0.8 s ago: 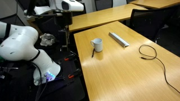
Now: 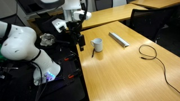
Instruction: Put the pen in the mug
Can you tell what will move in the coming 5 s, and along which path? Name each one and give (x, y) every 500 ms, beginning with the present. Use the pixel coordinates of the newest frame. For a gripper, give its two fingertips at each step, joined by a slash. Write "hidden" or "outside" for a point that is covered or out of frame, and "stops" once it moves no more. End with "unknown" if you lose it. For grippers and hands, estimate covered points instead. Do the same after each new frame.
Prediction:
black pen: (93, 53) (93, 53) (93, 53) (93, 53) (93, 53) (93, 53) (93, 53) (93, 53) (92, 53) (92, 51) (91, 45)
gripper: (82, 50)/(77, 44) (90, 46)/(81, 44) (88, 46)/(79, 44) (89, 47)/(80, 45) (93, 51)/(84, 50) (94, 53)/(86, 52) (94, 55)/(88, 54) (95, 55)/(90, 55) (94, 55)/(92, 55) (92, 54)/(90, 54) (87, 50)/(86, 50)

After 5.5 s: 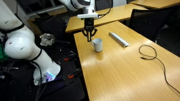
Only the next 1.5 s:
black pen: (90, 38) (92, 41) (95, 44) (97, 46)
gripper: (90, 41)/(89, 41) (97, 41)/(95, 41) (101, 41)/(97, 41) (101, 33)/(92, 33)

